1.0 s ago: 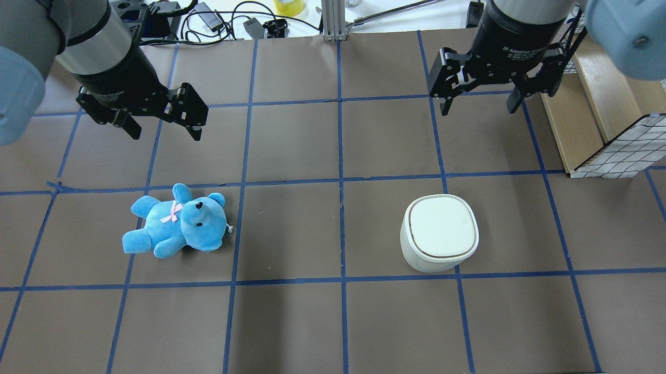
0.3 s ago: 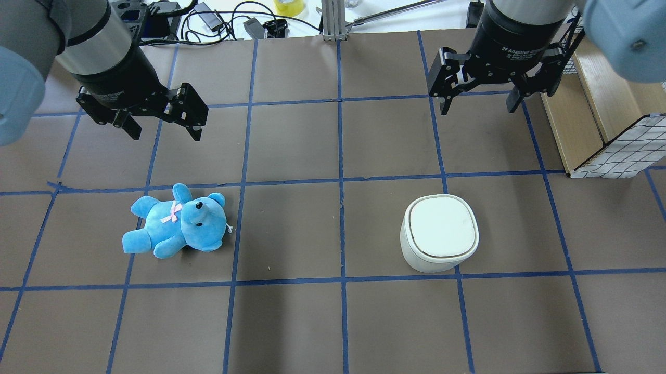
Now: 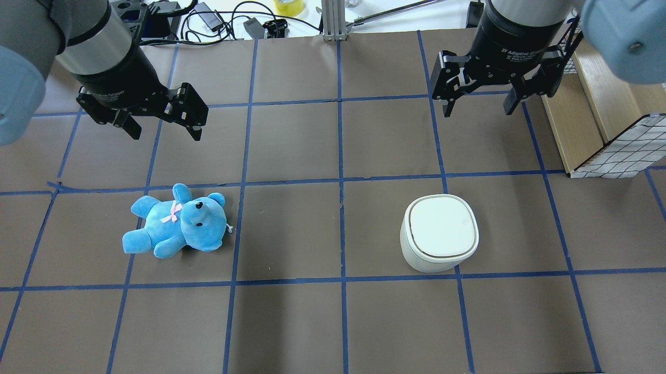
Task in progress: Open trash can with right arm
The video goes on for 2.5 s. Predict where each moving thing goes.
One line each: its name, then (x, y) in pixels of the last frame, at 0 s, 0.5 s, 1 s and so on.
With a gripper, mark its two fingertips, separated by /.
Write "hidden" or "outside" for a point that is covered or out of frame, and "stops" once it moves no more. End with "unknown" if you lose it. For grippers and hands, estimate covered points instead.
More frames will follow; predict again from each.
robot's right gripper: (447, 112)/(506, 110) (468, 124)/(479, 123) (464, 181)/(464, 181) (456, 222)/(456, 222) (454, 227)/(454, 227) (450, 186)/(485, 185)

